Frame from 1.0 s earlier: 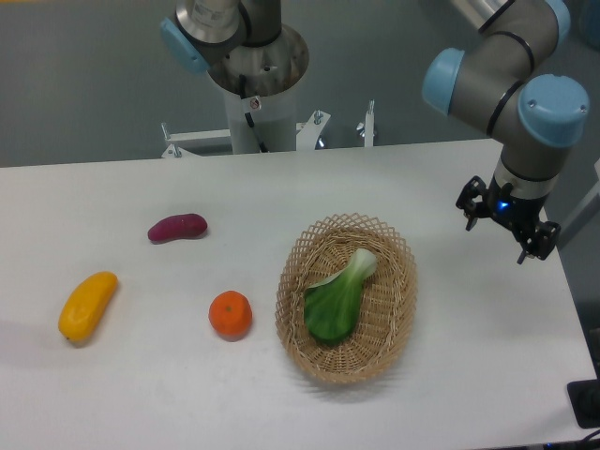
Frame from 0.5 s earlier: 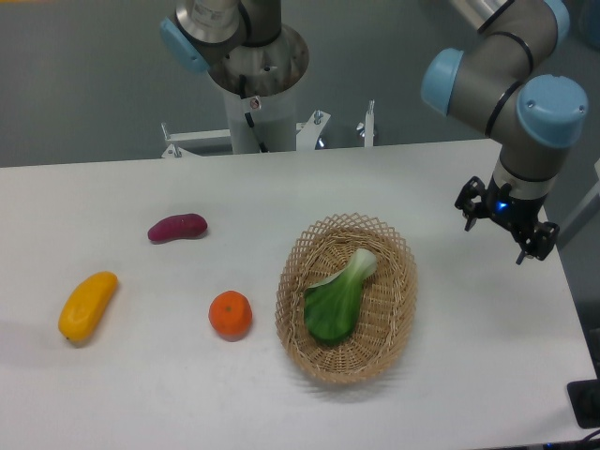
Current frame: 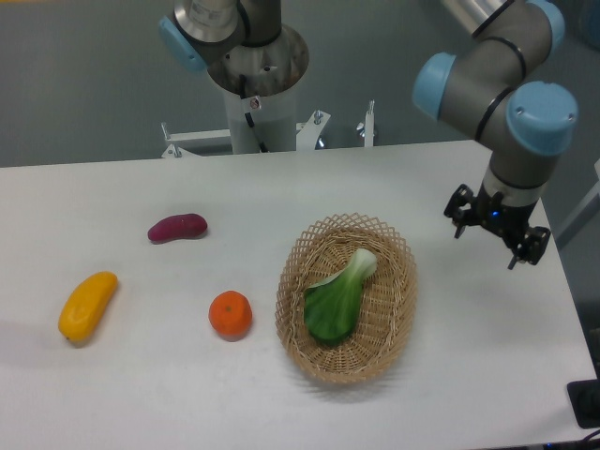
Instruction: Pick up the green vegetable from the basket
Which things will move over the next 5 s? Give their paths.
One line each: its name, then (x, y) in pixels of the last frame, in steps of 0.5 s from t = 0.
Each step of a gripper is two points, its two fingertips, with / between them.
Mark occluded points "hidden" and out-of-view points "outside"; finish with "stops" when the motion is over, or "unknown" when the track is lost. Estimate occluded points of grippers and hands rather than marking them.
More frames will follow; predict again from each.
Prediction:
green bok choy: (338, 300) (338, 300) (338, 300) (338, 300) (338, 300) (336, 300) (352, 295) (387, 289) (427, 283) (460, 274) (468, 264)
gripper: (511, 262)/(462, 235) (455, 284)/(408, 256) (390, 291)/(347, 262) (370, 293)/(330, 266) (365, 295)/(325, 270) (350, 284)/(348, 283) (363, 277)/(362, 276) (395, 278)/(393, 277) (448, 264)/(445, 263) (471, 257)/(468, 256) (480, 247)/(477, 246)

